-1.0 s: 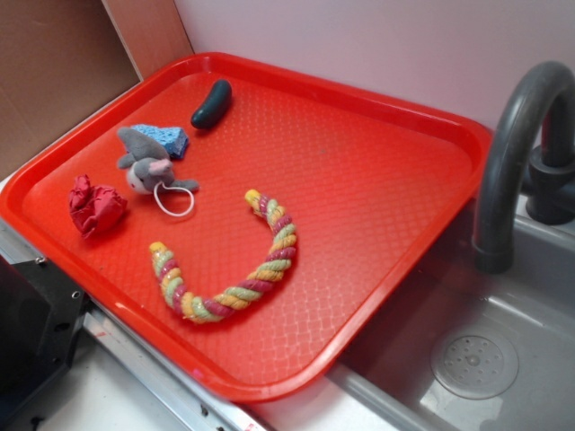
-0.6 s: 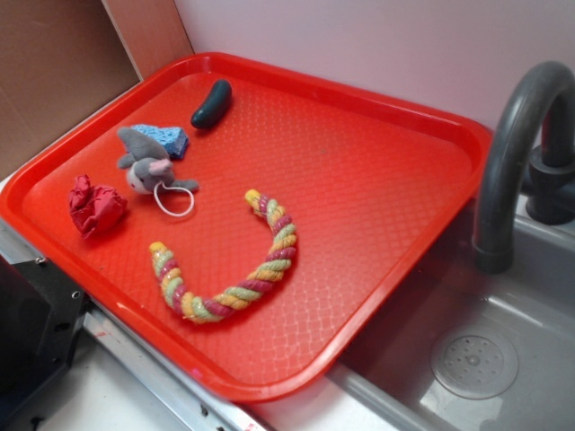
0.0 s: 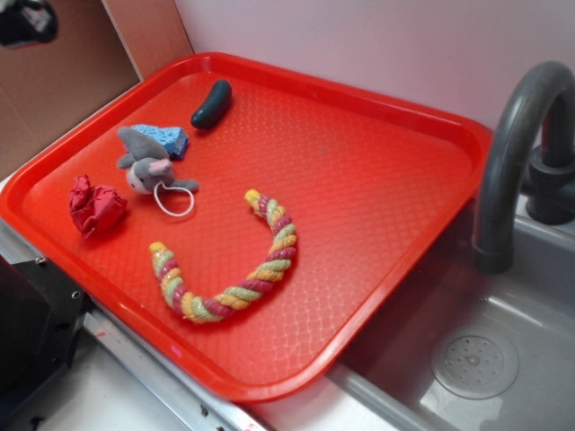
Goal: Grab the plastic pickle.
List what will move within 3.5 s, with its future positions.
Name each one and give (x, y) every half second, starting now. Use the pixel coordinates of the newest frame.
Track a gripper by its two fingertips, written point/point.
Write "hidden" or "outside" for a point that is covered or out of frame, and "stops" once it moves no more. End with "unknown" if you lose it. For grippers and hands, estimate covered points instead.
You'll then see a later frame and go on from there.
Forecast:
dark green plastic pickle: (213, 105) (213, 105) (213, 105) (213, 105) (214, 104) (210, 100) (180, 81) (138, 8)
robot's right gripper: outside/(31, 15) (40, 34)/(108, 25) (118, 61)/(178, 55) (175, 90)/(230, 85) (210, 102)/(256, 99) (217, 101)/(248, 99) (181, 75)/(216, 67) outside

